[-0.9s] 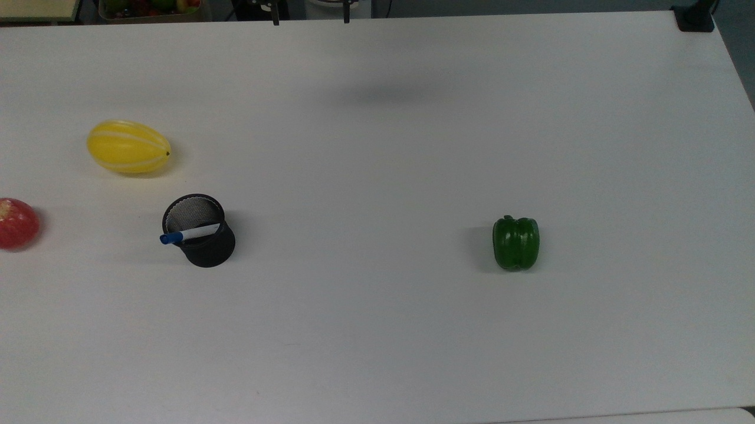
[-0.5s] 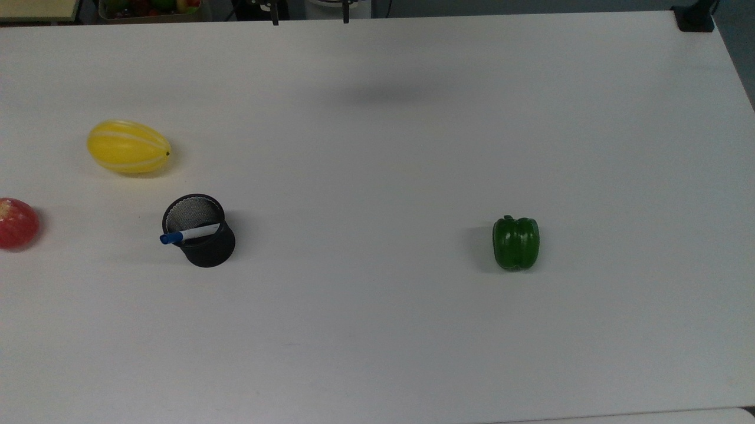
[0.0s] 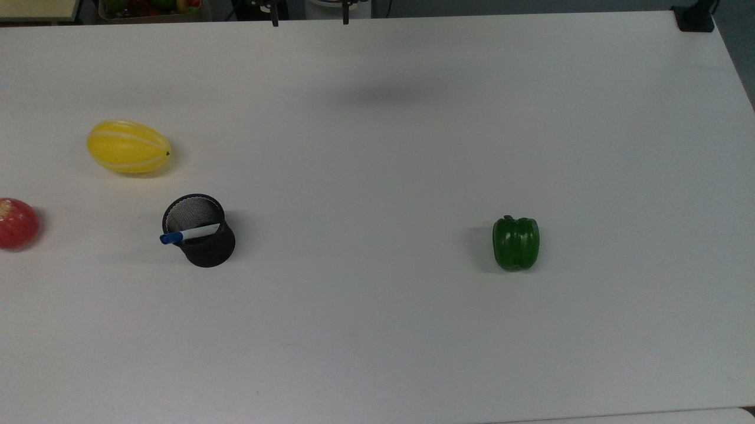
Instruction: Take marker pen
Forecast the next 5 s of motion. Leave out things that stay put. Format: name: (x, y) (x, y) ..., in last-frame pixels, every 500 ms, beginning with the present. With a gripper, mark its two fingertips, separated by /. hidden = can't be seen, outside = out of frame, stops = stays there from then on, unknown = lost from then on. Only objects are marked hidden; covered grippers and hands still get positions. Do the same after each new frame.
white marker with blue cap: (191, 233) (191, 233) (191, 233) (191, 233) (191, 233) (191, 233) (191, 233) (191, 232) (187, 231) (182, 232) (162, 218)
gripper: (280, 23)/(345, 21) (238, 18)/(303, 21) (191, 33)/(255, 42) (152, 90)/(212, 108) (137, 158)/(194, 177) (140, 213)/(193, 230) (151, 235)/(185, 245) (159, 239)/(180, 246) (161, 241)/(174, 245) (158, 241)/(170, 245) (136, 228)/(149, 232)

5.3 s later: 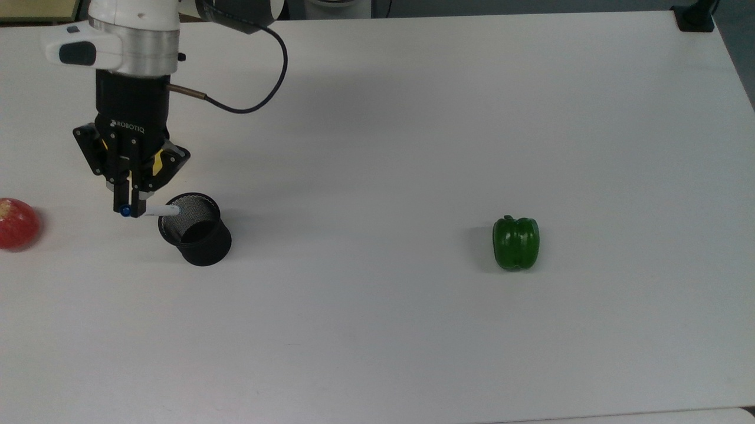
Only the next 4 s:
white marker with blue cap: (151, 211) (173, 195) (261, 138) (339, 106) (369, 111) (374, 146) (381, 163) (387, 163) (390, 163)
gripper: (122, 212)/(135, 216) (139, 198)/(152, 202) (259, 155)/(272, 157) (339, 118)/(352, 119) (366, 129)/(378, 130) (374, 165)/(387, 165) (361, 163)/(401, 165) (337, 133)/(395, 136) (285, 31)/(351, 36)

